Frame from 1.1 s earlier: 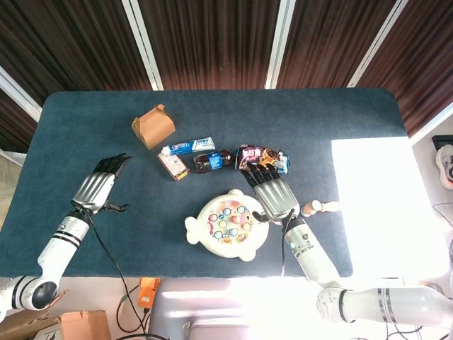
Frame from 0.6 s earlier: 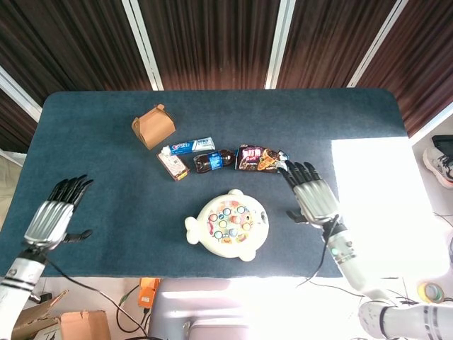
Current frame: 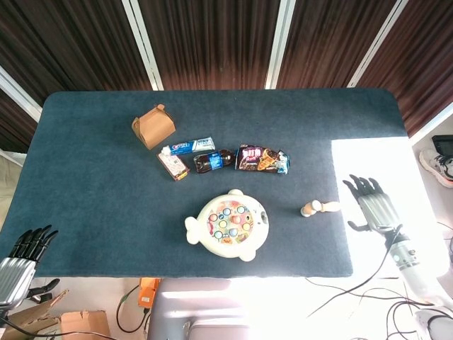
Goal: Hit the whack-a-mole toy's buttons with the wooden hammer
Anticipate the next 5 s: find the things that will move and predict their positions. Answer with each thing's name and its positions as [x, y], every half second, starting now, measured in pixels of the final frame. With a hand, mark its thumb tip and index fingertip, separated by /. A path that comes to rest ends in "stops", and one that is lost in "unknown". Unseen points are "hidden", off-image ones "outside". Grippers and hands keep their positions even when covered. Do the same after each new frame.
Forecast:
small wooden toy hammer: [319, 208] [319, 208] [319, 208] [319, 208] [319, 207] [318, 207] [317, 204] [314, 200] [290, 194] [257, 208] [244, 225]
left robot hand: [59, 280]/[58, 231] [57, 280]/[55, 232] [54, 280]/[52, 233] [51, 281]/[50, 233] [50, 282]/[49, 234] [48, 283]/[48, 234] [46, 283]/[45, 235] [42, 283]/[40, 235] [38, 283]/[33, 234] [34, 284]/[28, 236] [34, 285]/[27, 237]
right robot hand: [348, 222]/[343, 181] [331, 214]/[326, 195] [323, 212]/[320, 199] [319, 212]/[317, 199] [319, 211]/[317, 199] [318, 210]/[317, 199] [316, 207]/[316, 197] [312, 203]/[312, 192] [290, 197]/[288, 186] [257, 210]/[251, 198] [242, 228]/[236, 217]

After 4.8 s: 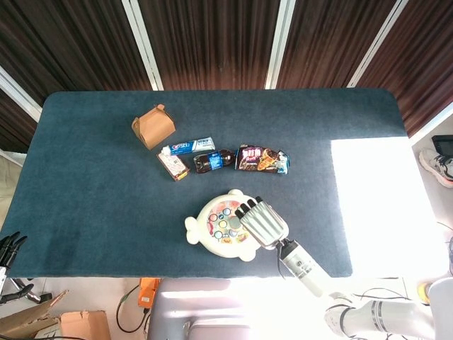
small wooden toy hammer: [245, 223] [242, 228] [242, 227] [245, 216] [247, 215] [276, 201] [299, 200] [303, 202] [305, 204] stops
right robot hand: [243, 226]/[236, 215] [241, 231]/[234, 220] [241, 230]/[234, 219] [244, 218]/[237, 206] [245, 216]/[240, 204] [276, 203]/[272, 191] [298, 204]/[297, 192] [302, 206]/[301, 194] [304, 208]/[302, 195] stops

